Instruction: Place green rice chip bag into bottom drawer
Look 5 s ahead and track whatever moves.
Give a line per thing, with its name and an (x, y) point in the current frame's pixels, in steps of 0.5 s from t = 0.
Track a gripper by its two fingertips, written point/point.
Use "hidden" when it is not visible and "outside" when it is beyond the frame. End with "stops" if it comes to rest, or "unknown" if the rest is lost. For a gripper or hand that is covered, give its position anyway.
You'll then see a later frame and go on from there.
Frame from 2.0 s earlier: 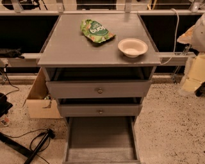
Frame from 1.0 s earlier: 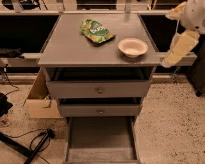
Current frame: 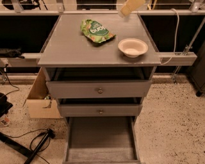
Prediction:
green rice chip bag: (96, 31) (96, 31) (96, 31) (96, 31) (96, 31) (96, 31) (96, 31) (97, 25) (98, 18) hidden hidden
robot gripper with yellow fingers: (121, 14)/(127, 0) (117, 13)/(123, 0) (108, 12)/(113, 0) (93, 18)/(100, 0) (85, 26)/(93, 6) (84, 34)/(92, 18) (86, 36)/(91, 24) (89, 30)/(92, 21) (91, 24)/(93, 19) outside outside

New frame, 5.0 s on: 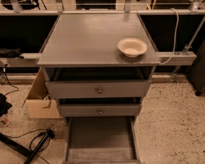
green rice chip bag: hidden hidden (149, 8) (155, 61) (147, 83) (145, 85) (139, 96) (134, 117) (127, 130) (122, 133) (117, 139)
robot gripper with yellow fingers: outside outside (134, 7)/(137, 1) (145, 65)/(147, 59) (139, 86)/(142, 80) (137, 89)/(140, 83) (133, 100)/(135, 94) (129, 121)/(130, 116) (123, 134)/(125, 129) (119, 137)/(120, 132) (114, 143)/(115, 138)

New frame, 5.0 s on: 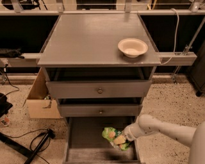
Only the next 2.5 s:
green rice chip bag: (117, 139) (116, 143) (117, 146) (117, 149) stops
robot gripper with yellow fingers: (114, 143)/(115, 138) (113, 146)/(114, 141) (112, 148)/(113, 141) (111, 150)/(113, 139) (111, 152)/(112, 138) (110, 153)/(112, 139)

